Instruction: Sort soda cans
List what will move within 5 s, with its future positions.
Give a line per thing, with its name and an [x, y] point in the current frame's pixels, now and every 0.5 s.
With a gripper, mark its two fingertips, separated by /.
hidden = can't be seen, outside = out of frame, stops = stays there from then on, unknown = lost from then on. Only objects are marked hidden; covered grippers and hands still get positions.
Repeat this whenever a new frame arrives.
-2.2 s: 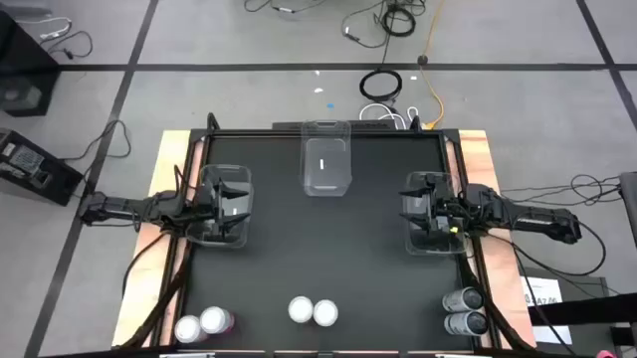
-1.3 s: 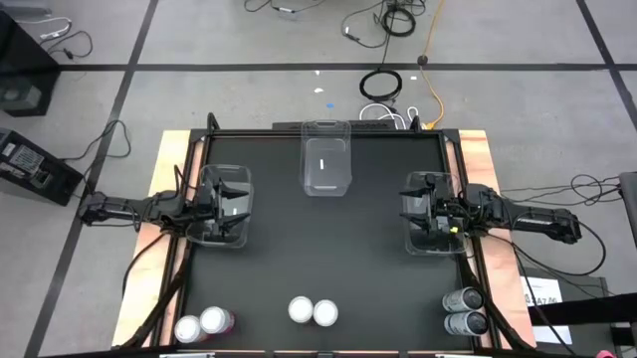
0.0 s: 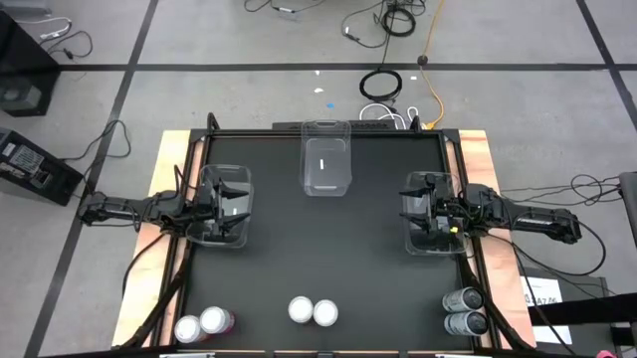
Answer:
robot's left gripper: [249, 195]/[250, 216] [249, 195]/[250, 216] [249, 195]/[249, 216] [251, 202]/[247, 215] [247, 189]/[247, 199] [235, 178]/[239, 189] [216, 169]/[227, 183] [195, 171]/[211, 184] [202, 176]/[218, 187] [218, 178]/[232, 189] [217, 173]/[231, 184]

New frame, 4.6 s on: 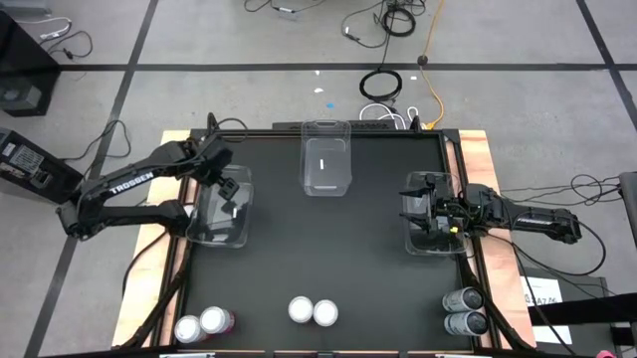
clear plastic container: [221, 206] [221, 206] [221, 206] [221, 208] [231, 208] [251, 204] [258, 211] [262, 214] [265, 216] stops
robot's left gripper: [218, 177]/[232, 188] [213, 175]/[228, 187] [210, 165]/[223, 180] [216, 165]/[225, 179] [223, 171]/[225, 174] [231, 173]/[231, 173] [250, 171]/[250, 171] [260, 186]/[260, 186] [268, 179]/[268, 180] stops

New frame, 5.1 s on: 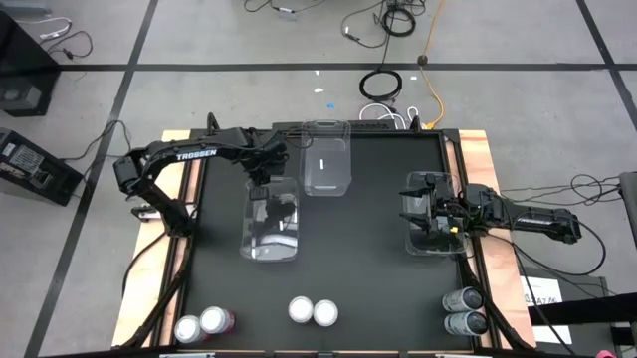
robot's left gripper: [268, 181]/[268, 182] [266, 178]/[266, 183] [264, 171]/[264, 176] [258, 165]/[261, 170] [263, 164]/[267, 168] [291, 152]/[295, 155] [311, 133]/[314, 137] [301, 128]/[305, 131] [299, 145]/[304, 147] stops

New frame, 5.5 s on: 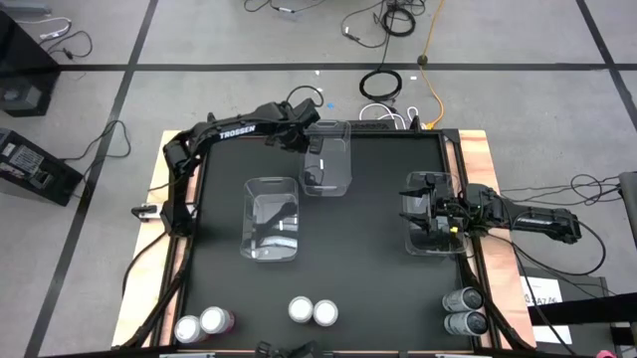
clear plastic container: [325, 158] [325, 158] [334, 166] [342, 179] [341, 205] [335, 213] stops
robot's left gripper: [299, 148]/[304, 149] [301, 152]/[305, 152] [306, 152]/[306, 152] [320, 169]/[320, 169] [318, 198]/[318, 198] [308, 209]/[308, 209] [307, 209]/[309, 210] [304, 204]/[311, 204] [312, 185]/[318, 187] [297, 189]/[301, 194] [270, 192]/[274, 198]

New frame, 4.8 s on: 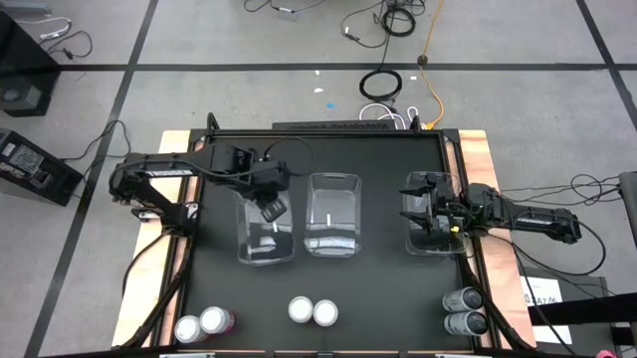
clear plastic container: [434, 213] [434, 213] [434, 213] [434, 213] [434, 213] [434, 213] [428, 210] [420, 208] [407, 206] [385, 206] [376, 204]
robot's left gripper: [268, 192]/[273, 198] [270, 190]/[273, 198] [276, 192]/[279, 199] [291, 202]/[292, 210] [270, 203]/[271, 210] [249, 201]/[250, 208] [243, 202]/[244, 209] [241, 201]/[242, 208] stops
robot's right gripper: [403, 212]/[401, 191] [405, 206]/[402, 189] [405, 199]/[403, 187] [413, 188]/[408, 178] [383, 181]/[395, 171] [390, 187]/[406, 183] [395, 204]/[408, 204] [404, 212]/[409, 212] [371, 207]/[372, 207] [354, 207]/[354, 207] [345, 203]/[345, 203]

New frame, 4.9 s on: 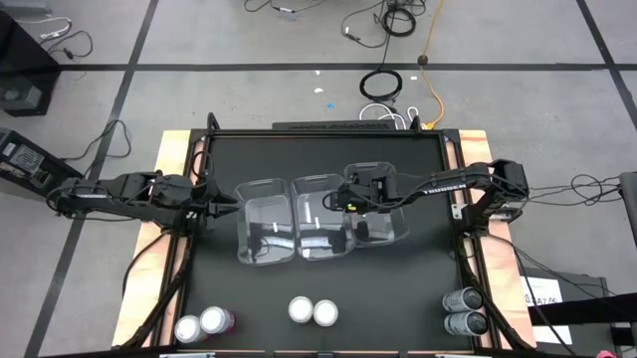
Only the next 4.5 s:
robot's left gripper: [238, 203]/[239, 210] [238, 203]/[239, 210] [238, 203]/[239, 210] [234, 208]/[235, 214] [235, 206]/[236, 213] [241, 204]/[241, 210] [250, 213]/[249, 220] [260, 222]/[258, 230] [244, 221]/[242, 228] [242, 222]/[239, 229]
robot's right gripper: [345, 203]/[345, 203] [344, 205]/[347, 205] [352, 192]/[357, 191] [386, 188]/[391, 187] [386, 197]/[391, 195] [386, 219]/[389, 214] [385, 249]/[386, 243] [385, 257]/[386, 252] [386, 254]/[386, 254] [414, 252]/[414, 252]

